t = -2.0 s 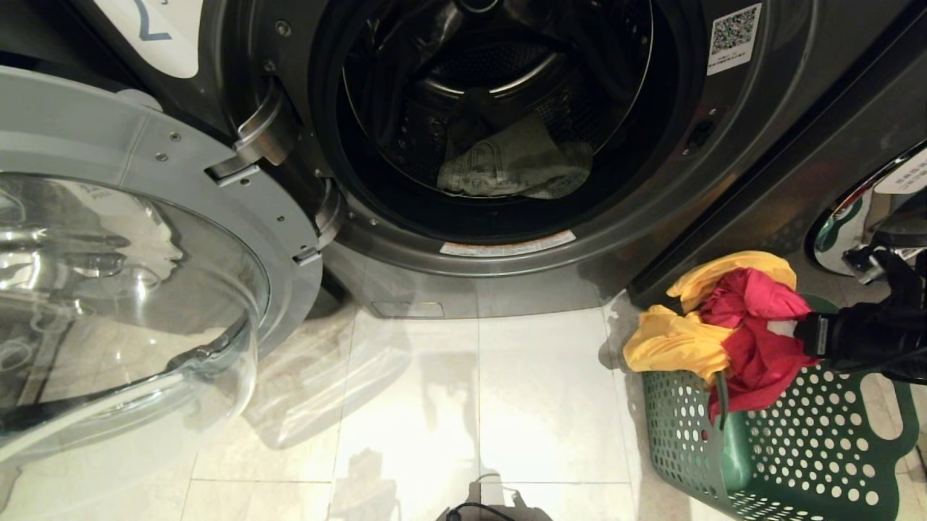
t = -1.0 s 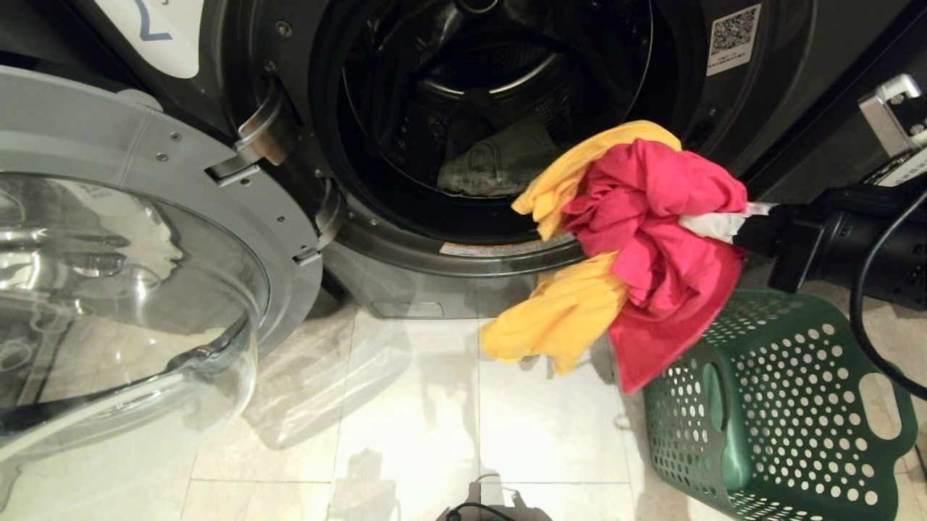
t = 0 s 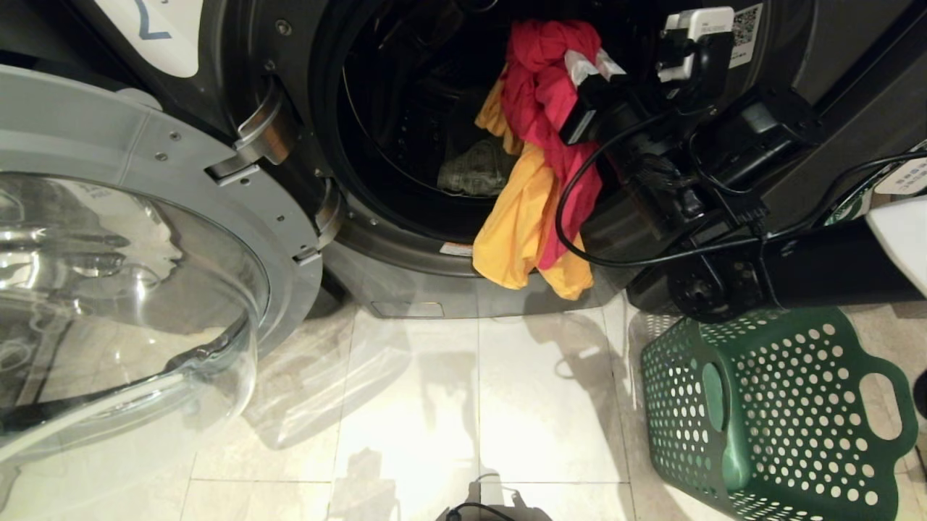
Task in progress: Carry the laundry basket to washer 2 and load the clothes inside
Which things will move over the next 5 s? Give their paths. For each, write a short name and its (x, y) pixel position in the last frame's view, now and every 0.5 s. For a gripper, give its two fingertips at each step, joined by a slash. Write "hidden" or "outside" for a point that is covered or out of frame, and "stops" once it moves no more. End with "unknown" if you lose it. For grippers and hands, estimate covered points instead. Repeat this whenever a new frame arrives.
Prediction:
red garment: (553, 130) (522, 147) (507, 167) (507, 176) (509, 177) (505, 179) (499, 181) (493, 183) stops
yellow garment: (524, 191) (516, 189) (511, 198) (510, 205) (512, 207) stops
robot's right gripper: (574, 45)/(584, 44) (534, 45)/(543, 44) (514, 121)/(522, 120) (514, 130)/(521, 129) (506, 126)/(547, 125) (507, 92)/(568, 93) (499, 74)/(571, 78) (475, 144)/(549, 138) (467, 236)/(533, 221) (491, 231)/(552, 216) (493, 237)/(550, 221)

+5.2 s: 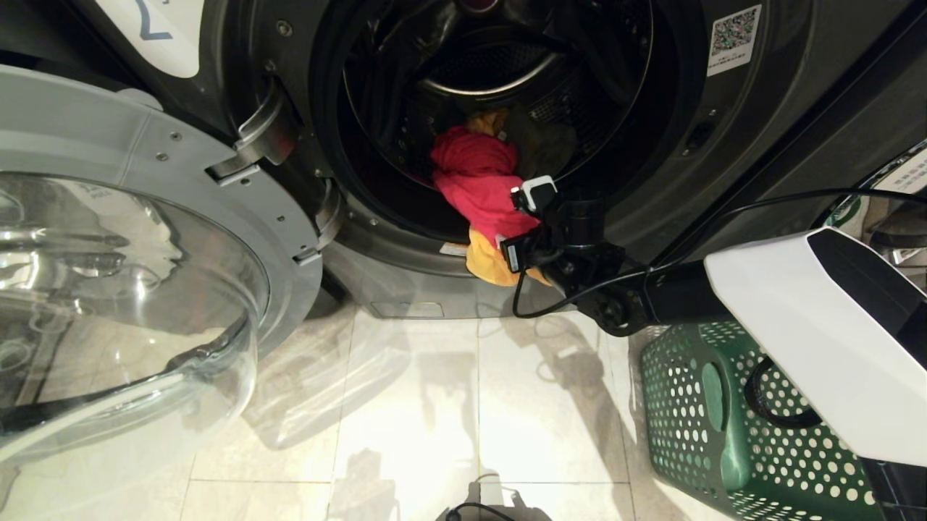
red garment: (488, 184) (488, 178) (505, 137) (532, 114) (505, 138) (488, 151) (488, 151) (488, 151) (488, 156) (489, 165) (489, 174)
yellow garment: (510, 213) (509, 210) (524, 184) (528, 166) (522, 186) (519, 197) (519, 198) (519, 198) (519, 205) (520, 216) (521, 226)
robot's right gripper: (498, 237)/(542, 225) (521, 222)/(524, 222) (549, 99)/(553, 99) (575, 70)/(579, 72) (544, 93)/(573, 102) (512, 104)/(569, 114) (489, 197)/(553, 181) (539, 285)/(588, 257) (631, 300)/(633, 298) (650, 299)/(652, 298) (652, 311)/(655, 309)

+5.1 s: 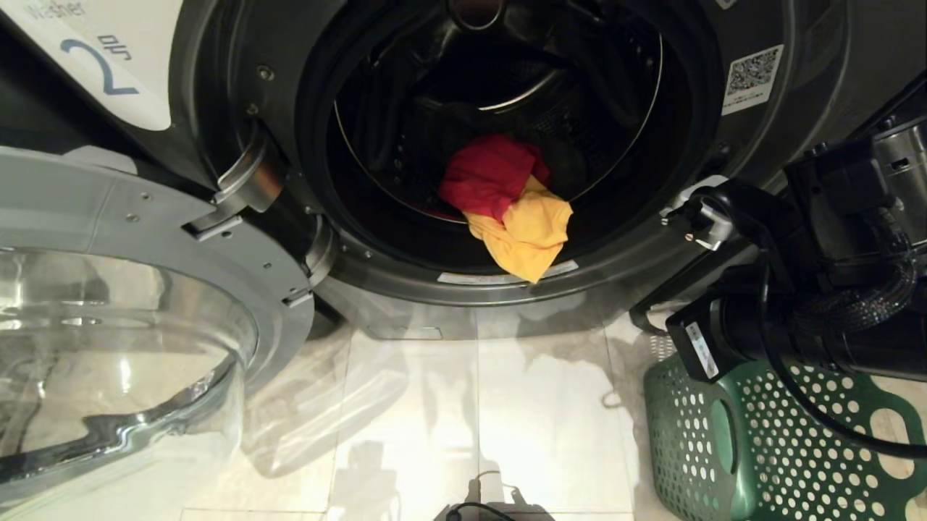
yellow garment: (521, 229) (521, 229) (521, 229) (520, 227) (517, 221) (513, 215) (511, 215) (511, 217) (510, 215) (509, 211) (509, 208)
robot's right gripper: (651, 313)/(654, 311) (624, 316)/(626, 314) (542, 303)/(544, 301) (537, 271)/(539, 270) (537, 240)/(539, 239) (531, 181)/(533, 181) (540, 159)/(542, 159) (529, 216)/(532, 216) (527, 246)/(529, 247) (514, 257)/(517, 257) (524, 227)/(527, 227)

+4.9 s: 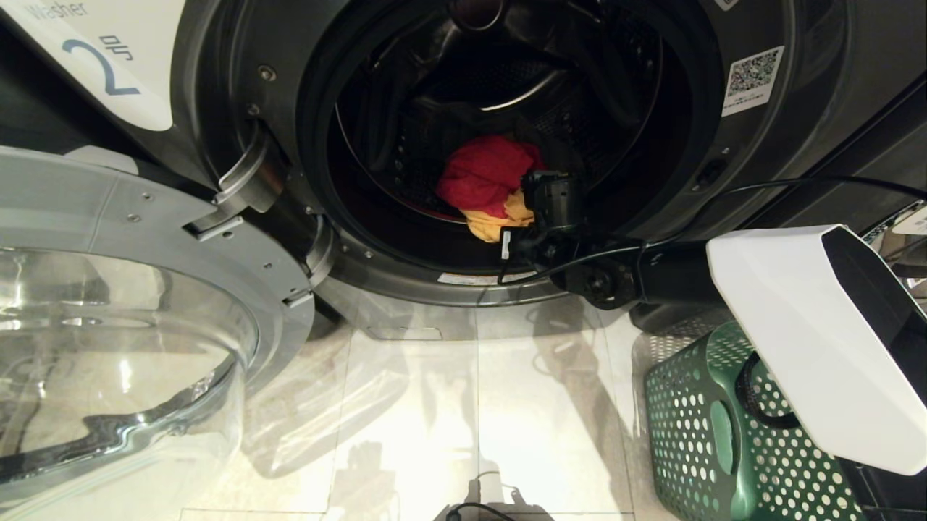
yellow garment: (508, 208) (511, 207) (512, 208) (514, 208) (518, 207) (520, 207) (518, 206) (518, 206) (521, 207) stops
robot's right gripper: (520, 232)/(522, 232) (533, 197)/(535, 197) (536, 162)/(538, 162) (515, 176)/(517, 176) (521, 240)/(523, 240) (525, 249)/(528, 249) (532, 224)/(534, 224) (533, 169)/(535, 169) (536, 189)/(538, 189) (555, 257)/(558, 256) (648, 313)/(651, 312)

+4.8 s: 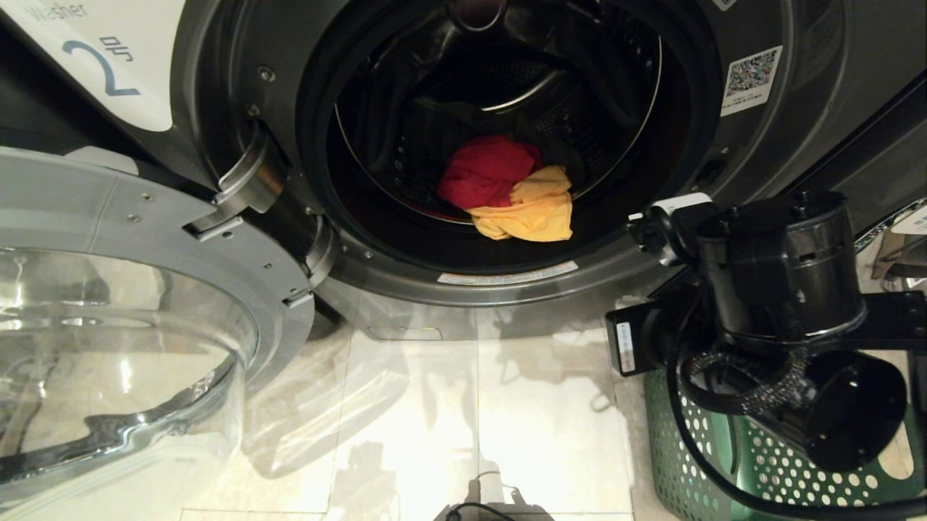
red garment: (488, 174) (488, 174) (488, 174) (488, 174) (488, 174) (488, 174) (488, 174) (488, 174) (487, 190) (485, 216) (485, 235)
yellow garment: (527, 208) (527, 208) (527, 208) (527, 208) (527, 208) (527, 208) (527, 208) (527, 208) (524, 222) (519, 246) (517, 263)
robot's right gripper: (622, 302)/(625, 302) (684, 349)/(687, 348) (756, 365)/(759, 365) (904, 435)/(908, 435) outside outside stops

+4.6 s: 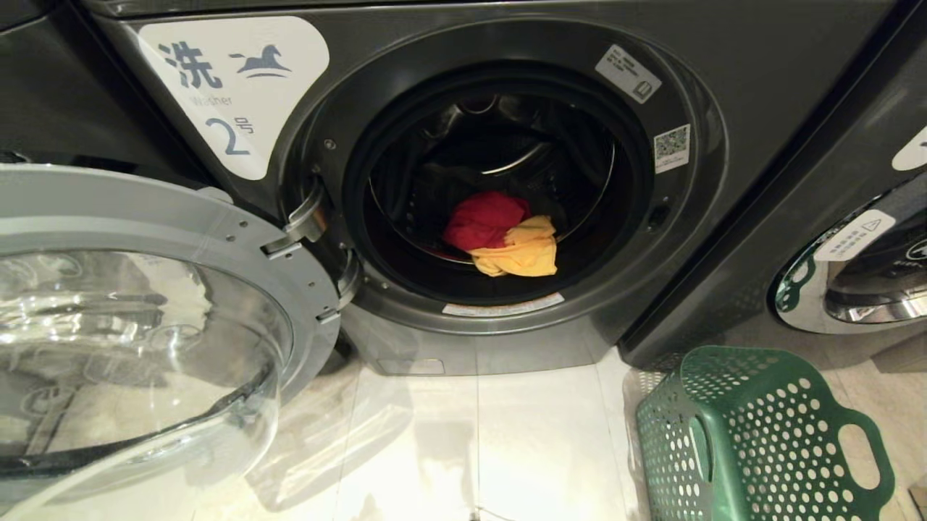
red garment: (485, 221) (485, 239) (484, 256) (484, 264) (485, 245) (485, 237) (485, 237) (485, 240) (485, 246) (484, 259) (484, 274)
yellow garment: (519, 250) (516, 266) (514, 281) (513, 287) (512, 265) (511, 256) (511, 256) (511, 259) (510, 265) (509, 278) (508, 291)

